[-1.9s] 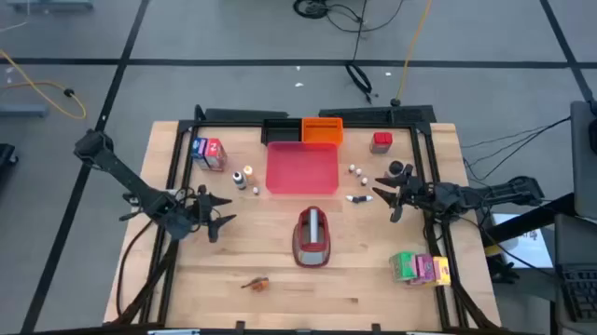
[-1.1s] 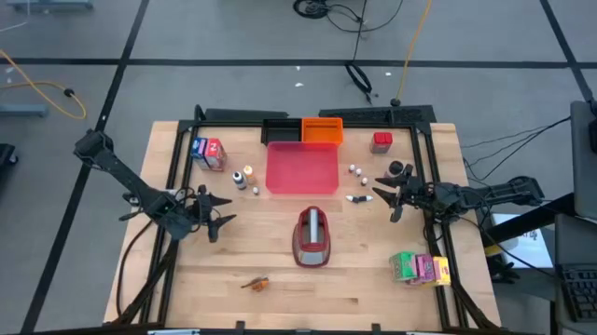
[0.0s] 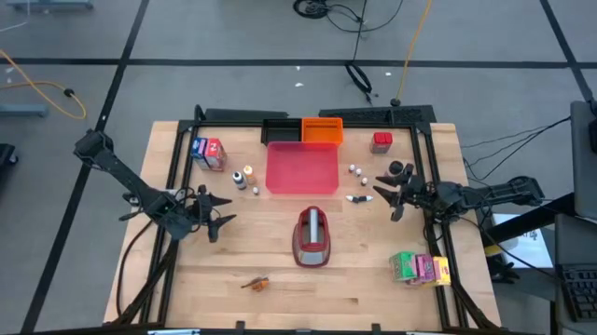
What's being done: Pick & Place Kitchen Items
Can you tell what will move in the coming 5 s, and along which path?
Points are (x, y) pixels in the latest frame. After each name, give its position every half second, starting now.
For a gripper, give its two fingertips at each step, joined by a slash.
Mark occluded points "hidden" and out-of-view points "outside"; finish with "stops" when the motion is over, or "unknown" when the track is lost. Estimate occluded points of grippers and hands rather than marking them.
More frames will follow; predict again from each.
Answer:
pink bottle with black cap: (393, 172) (393, 172) (393, 172) (393, 172) hidden hidden hidden (379, 156) (365, 147) (342, 131) (333, 129)
robot's left gripper: (233, 202)/(237, 215) (232, 195)/(237, 209) (233, 187)/(239, 200) (234, 187)/(240, 200) (234, 187)/(240, 200) (234, 187)/(240, 200) (234, 187)/(240, 200) (233, 187)/(240, 199) (232, 181)/(240, 192) (231, 175)/(239, 185) (232, 174)/(240, 184)
robot's right gripper: (372, 189)/(374, 182) (373, 187)/(375, 180) (374, 169)/(379, 162) (390, 162)/(400, 154) (387, 167)/(402, 157) (380, 170)/(394, 161) (382, 168)/(391, 162) (375, 159)/(384, 153) (358, 139)/(367, 132) (336, 121)/(345, 115) (326, 122)/(334, 116)

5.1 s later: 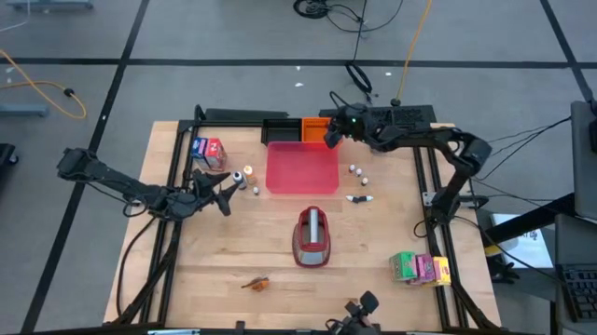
tiny white-capped bottle: (364, 181) (364, 181) (364, 181) (364, 181) (364, 181) (364, 181) (364, 181) (363, 181) (361, 179) (352, 170) (340, 162)
robot's left gripper: (231, 174)/(240, 184) (231, 174)/(240, 184) (231, 174)/(240, 184) (231, 174)/(240, 184) (231, 174)/(240, 184) (231, 174)/(240, 184) (231, 174)/(240, 184) (231, 174)/(240, 184) (231, 174)/(240, 184) (233, 174)/(241, 184) (242, 159)/(249, 171)
robot's right gripper: (326, 123)/(333, 117) (323, 125)/(335, 115) (327, 128)/(337, 118) (343, 160)/(352, 148) (354, 177)/(363, 167) (359, 182)/(368, 173) (359, 181)/(367, 174) (361, 179)/(364, 176) (361, 179)/(363, 177) (353, 168)/(355, 166) (335, 156)/(337, 154)

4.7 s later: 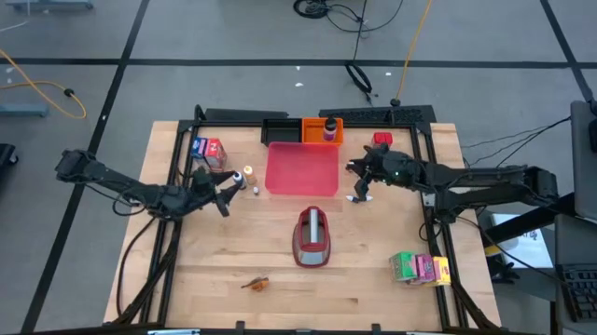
tiny white-capped bottle: (349, 166) (334, 159) (320, 153) (305, 147) (305, 147) (305, 147) (305, 147) (304, 149) (299, 141) (295, 132) (288, 127)
robot's left gripper: (237, 172)/(243, 183) (254, 153)/(260, 166) (289, 146)/(293, 160) (303, 146)/(306, 161) (307, 146)/(309, 155) (307, 149)/(308, 154) (308, 148)/(309, 152) (307, 146)/(309, 155) (307, 148)/(308, 150) (296, 129)/(297, 131) (287, 120)/(289, 121)
robot's right gripper: (347, 163)/(348, 161) (326, 152)/(327, 150) (307, 147)/(307, 145) (306, 146)/(307, 144) (306, 146)/(307, 144) (306, 146)/(307, 144) (305, 146)/(306, 144) (302, 148)/(303, 146) (302, 148)/(303, 146) (309, 151)/(314, 142) (307, 169)/(310, 159)

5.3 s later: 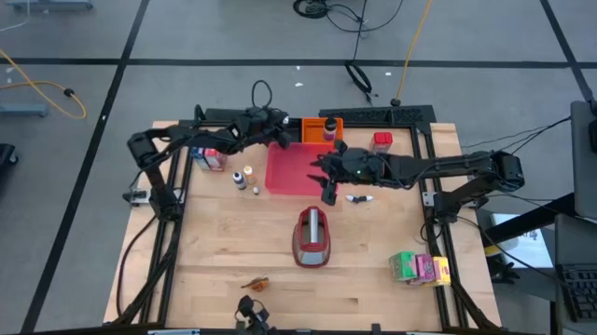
tiny white-capped bottle: (284, 124) (283, 126) (283, 127) hidden (269, 135) (269, 135) (269, 135) (269, 135) (269, 135) (269, 135) hidden
white bottle with orange cap: (249, 175) (249, 175) (249, 175) (249, 175) (249, 175) hidden hidden hidden hidden (258, 147) (266, 126)
robot's left gripper: (286, 123)/(288, 125) (284, 123)/(289, 127) (283, 122)/(291, 128) (284, 121)/(292, 128) (269, 146)/(275, 156) (252, 159)/(258, 170) (246, 164)/(252, 175) (248, 170)/(252, 176) (252, 170)/(255, 175) (258, 141)/(262, 146) (263, 122)/(267, 127)

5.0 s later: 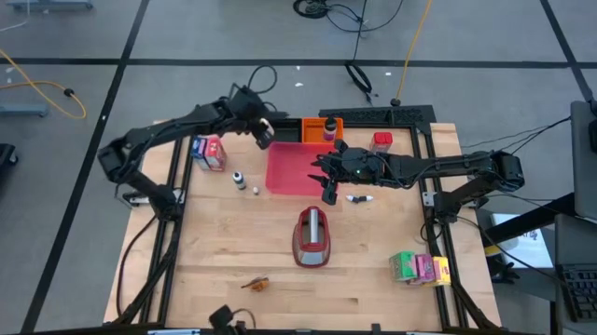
white bottle with orange cap: (266, 126) (276, 125) (278, 122) (282, 127) stops
robot's left gripper: (263, 122)/(267, 127) (269, 118)/(273, 123) (265, 115)/(273, 124) (263, 114)/(273, 125) (245, 127)/(253, 139) (236, 157)/(242, 170) (230, 169)/(237, 182) (232, 174)/(239, 186) (237, 179)/(242, 189) (240, 180)/(243, 186) (242, 169)/(246, 175)

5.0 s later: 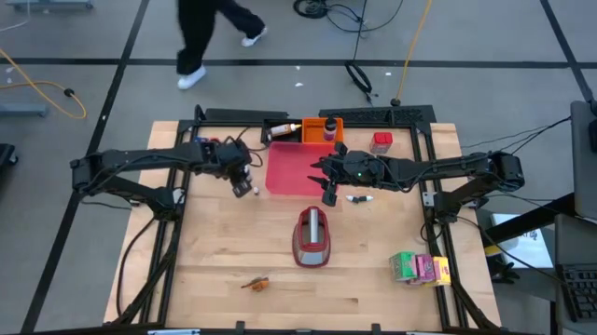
dark bottle with white cap: (245, 173) (258, 139) (264, 128) (268, 126) (271, 128) (279, 130) (291, 133) stops
robot's left gripper: (242, 169)/(246, 175) (254, 135)/(258, 140) (263, 129)/(267, 133) (263, 127)/(267, 131) (264, 128)/(269, 132) (263, 123)/(275, 135) (259, 122)/(271, 134) (258, 141)/(267, 157) (260, 161)/(267, 179) (251, 176)/(258, 195) (244, 176)/(254, 193)

